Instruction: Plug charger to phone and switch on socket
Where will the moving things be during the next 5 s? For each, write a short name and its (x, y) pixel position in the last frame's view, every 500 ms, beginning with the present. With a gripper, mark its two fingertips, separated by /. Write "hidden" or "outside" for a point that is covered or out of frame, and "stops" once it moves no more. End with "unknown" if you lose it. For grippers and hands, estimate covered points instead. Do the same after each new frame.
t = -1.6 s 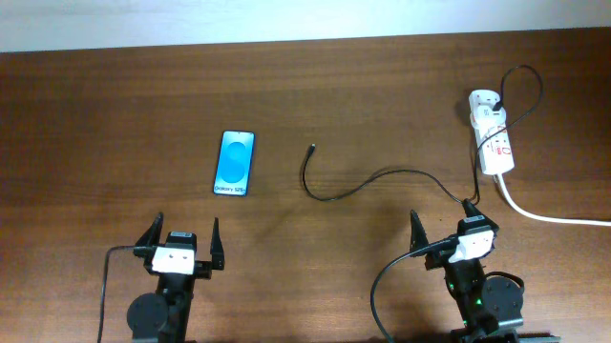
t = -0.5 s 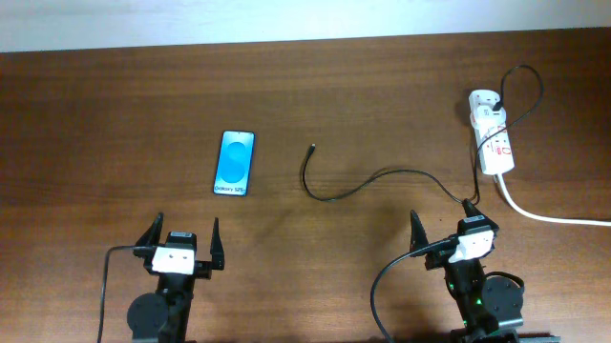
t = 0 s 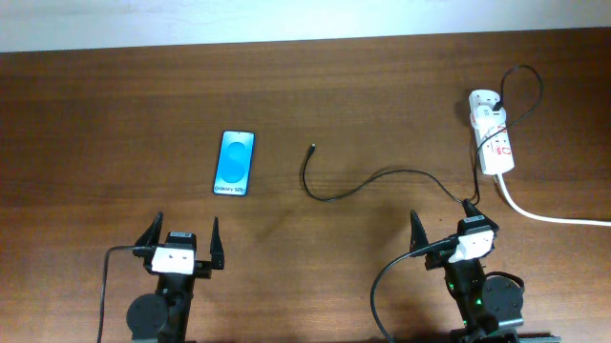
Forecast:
blue-screen smartphone: (234, 163) (234, 163) (234, 163) (234, 163) (234, 163) (234, 163) (234, 163) (234, 163) (232, 148) (236, 133) (260, 137)
robot's left gripper: (161, 215)/(214, 219) (159, 213)/(212, 217) (167, 152)/(218, 161) (186, 130)/(230, 133) (207, 143)/(251, 145) (217, 153)/(258, 155) (217, 164)/(257, 166) (221, 163)/(255, 165) (218, 142)/(250, 143) (229, 133)/(260, 119) (255, 151)/(283, 129)
robot's right gripper: (415, 211)/(464, 200) (416, 210)/(465, 199) (416, 209)/(466, 198) (416, 211)/(465, 201) (412, 178)/(463, 163) (388, 169)/(431, 160) (388, 173)/(431, 164) stops

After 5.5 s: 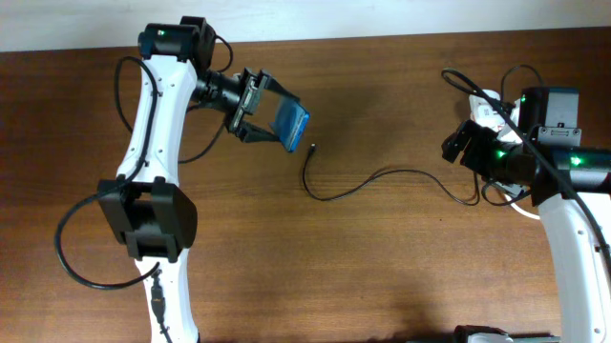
blue-screen smartphone: (289, 122) (297, 113) (295, 115) (293, 117) (283, 123) (261, 135) (275, 137) (285, 139) (286, 141) (319, 148) (366, 159)
robot's left gripper: (282, 136)/(297, 100) (292, 127)/(302, 88) (292, 127)/(302, 88) (291, 128)/(302, 88) (279, 138)/(295, 102) (244, 153)/(263, 124) (271, 153)/(288, 121) (282, 153)/(299, 121) (278, 157)/(300, 114) (265, 139)/(296, 111) (241, 130)/(278, 137)
robot's right gripper: (446, 143)/(488, 168) (446, 145)/(488, 171) (445, 148)/(487, 174) (445, 149)/(487, 174) (433, 150)/(474, 171) (369, 145)/(407, 153) (284, 134)/(300, 142) (295, 135)/(295, 136) (295, 130)/(296, 130) (329, 142)/(330, 142) (380, 171)/(380, 171)

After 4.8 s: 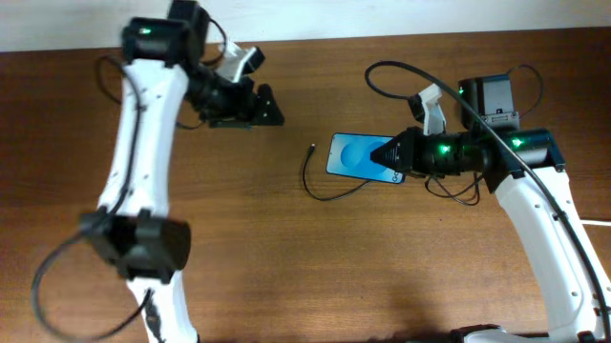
blue-screen smartphone: (367, 158) (366, 160) (329, 121) (314, 88) (300, 83) (267, 92) (223, 127) (221, 130) (221, 130) (221, 128) (224, 113)
black charger cable: (430, 174) (430, 174) (430, 174) (430, 174) (430, 174) (430, 174) (430, 174) (430, 174) (430, 174) (431, 176) (412, 171)
robot's left gripper: (255, 124)/(284, 121) (284, 153)/(296, 157) (286, 143)/(285, 144) (270, 98)/(276, 75) (293, 79)/(296, 61) (296, 69)/(297, 68) (225, 120)/(225, 120) (225, 122)/(226, 121) (225, 122)/(226, 121) (229, 119)/(229, 118) (231, 100)/(231, 100)
robot's right gripper: (376, 154)/(376, 154) (378, 159)/(378, 159) (343, 123)/(343, 124) (323, 91)/(323, 91) (300, 89)/(300, 89) (296, 79)/(295, 99) (304, 169)/(334, 174) (305, 149)/(316, 153) (311, 154)/(312, 154) (333, 159)/(333, 159) (258, 184)/(258, 184)

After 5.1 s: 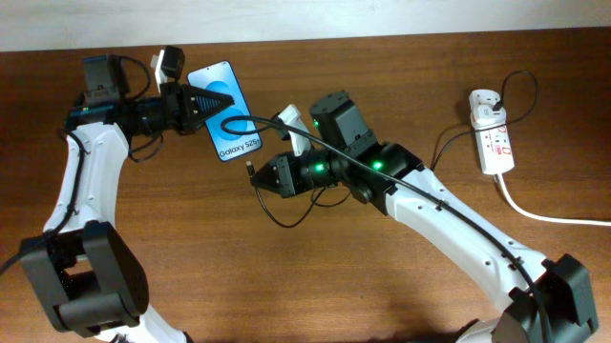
blue-screen smartphone: (224, 111) (230, 111) (228, 112) (228, 112) (228, 112) (231, 113) (234, 113) (229, 112) (232, 112) (236, 111) (249, 129)
robot's left gripper: (231, 100)/(231, 100) (238, 102)/(238, 101) (236, 102)/(235, 102) (235, 102)/(235, 102) (235, 102)/(235, 102) (238, 102)/(238, 102) (241, 103)/(241, 103) (235, 102)/(235, 102) (241, 103)/(241, 103) (244, 103)/(244, 102) (256, 116)/(257, 115)
robot's right gripper: (255, 179)/(255, 179) (253, 176)/(253, 176) (257, 179)/(257, 179) (255, 178)/(255, 178) (258, 172)/(258, 172) (258, 173)/(258, 173) (257, 170)/(257, 170) (260, 175)/(260, 174) (259, 173)/(259, 173) (260, 169)/(261, 169) (276, 170)/(294, 165)

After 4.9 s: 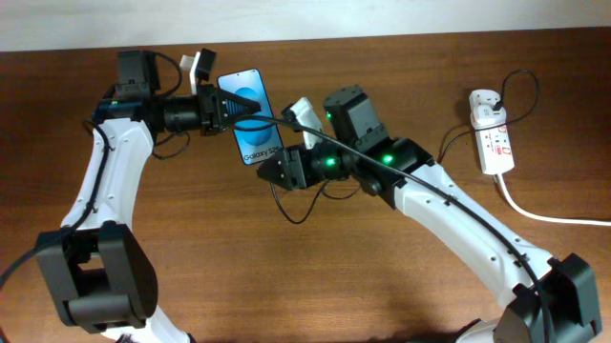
blue-screen smartphone: (250, 116) (243, 181) (245, 170) (250, 175) stops
black charger cable: (413, 170) (404, 194) (410, 191) stops
robot's left gripper: (258, 107)/(258, 107) (249, 174)/(249, 174) (250, 164)/(250, 163) (238, 171)/(250, 166) (200, 165)/(219, 156) (160, 128)/(203, 119) (160, 128)/(203, 119) (160, 128)/(203, 119) (160, 128)/(203, 119) (160, 128)/(203, 119) (130, 156)/(187, 157)
robot's right gripper: (262, 170)/(277, 164) (306, 174)/(333, 171) (308, 178)/(336, 175) (308, 180)/(338, 177) (311, 181)/(343, 176) (407, 196)/(467, 182) (392, 184)/(450, 176) (419, 178)/(471, 165) (414, 207)/(462, 198) (412, 211)/(458, 203) (412, 211)/(458, 202)

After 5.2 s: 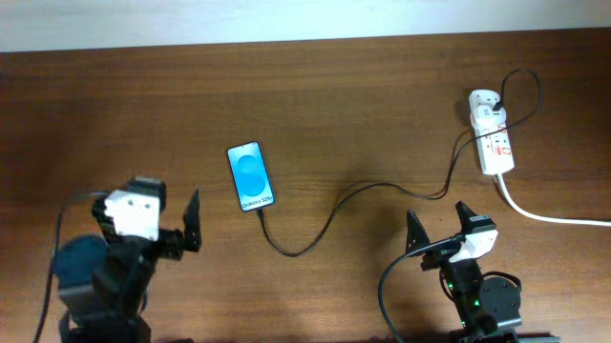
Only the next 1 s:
robot's left gripper: (135, 179)/(194, 188) (173, 205)/(223, 222) (178, 209)/(226, 227)

